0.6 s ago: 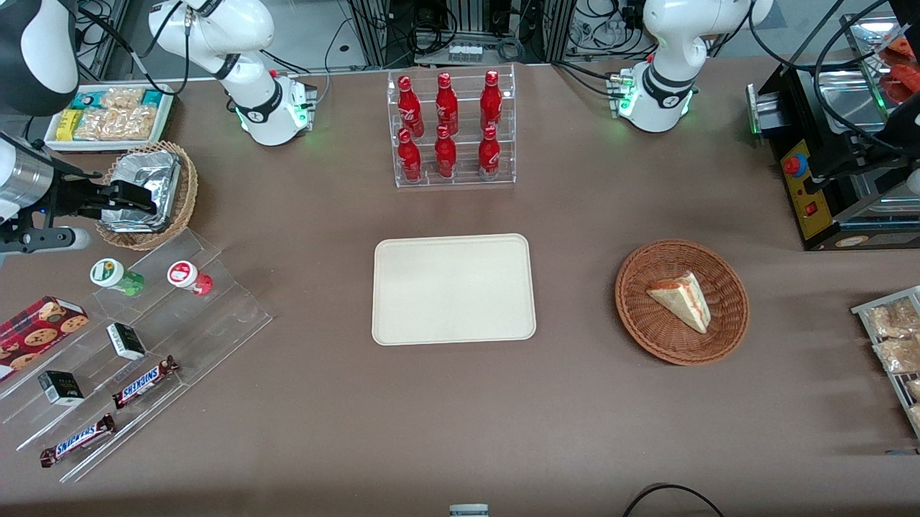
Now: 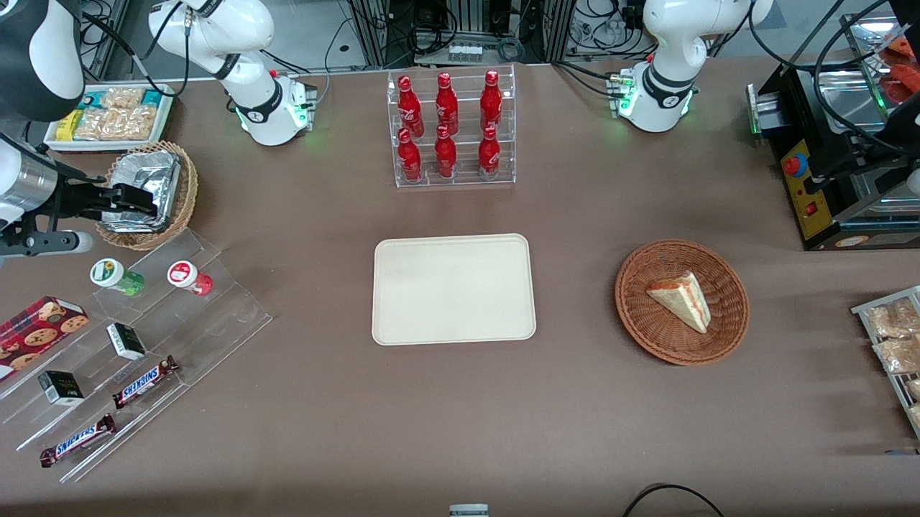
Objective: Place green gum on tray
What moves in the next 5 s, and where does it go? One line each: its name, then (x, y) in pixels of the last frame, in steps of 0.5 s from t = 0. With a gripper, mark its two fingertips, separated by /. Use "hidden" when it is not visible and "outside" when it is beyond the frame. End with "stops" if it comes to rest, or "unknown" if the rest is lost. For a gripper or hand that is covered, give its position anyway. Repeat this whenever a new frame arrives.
green gum canister with white lid: (116, 276) (116, 276) (116, 276) (116, 276) (116, 276) (116, 276) (114, 273) (110, 271) (158, 271) (218, 271) (285, 269)
gripper: (103, 216)/(154, 212) (101, 240)/(149, 225) (76, 269)/(120, 240) (71, 285)/(111, 253) (75, 289)/(114, 257) (87, 289)/(123, 259) (97, 289)/(123, 265) (94, 281)/(116, 261) (112, 281)/(136, 261) (186, 281)/(210, 264) (273, 270)/(299, 258)

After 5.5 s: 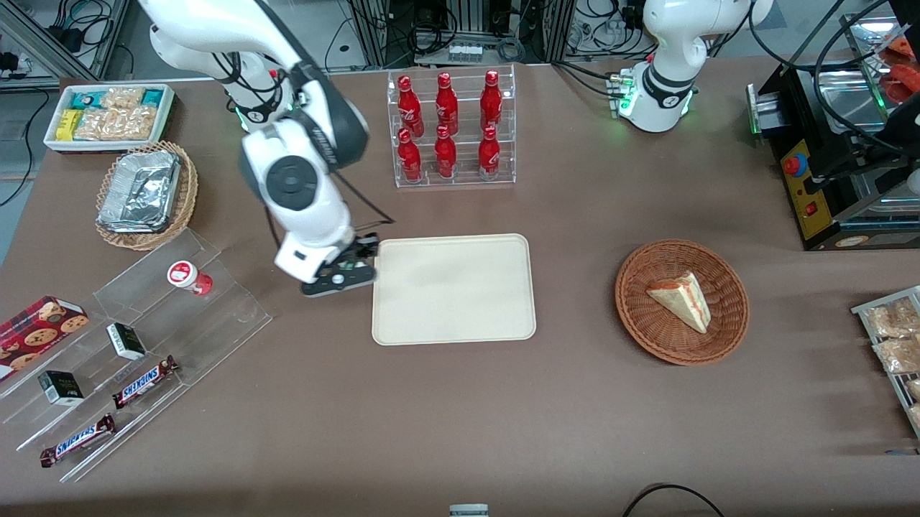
gripper: (339, 268)/(365, 262) (399, 266)/(424, 263) (430, 267)/(454, 266) (433, 279)/(457, 278) (433, 282)/(457, 281) (425, 285)/(463, 283) (424, 284)/(462, 281) (394, 267)/(435, 260) (330, 279)/(375, 267) (244, 288)/(291, 278) (177, 279)/(226, 271)

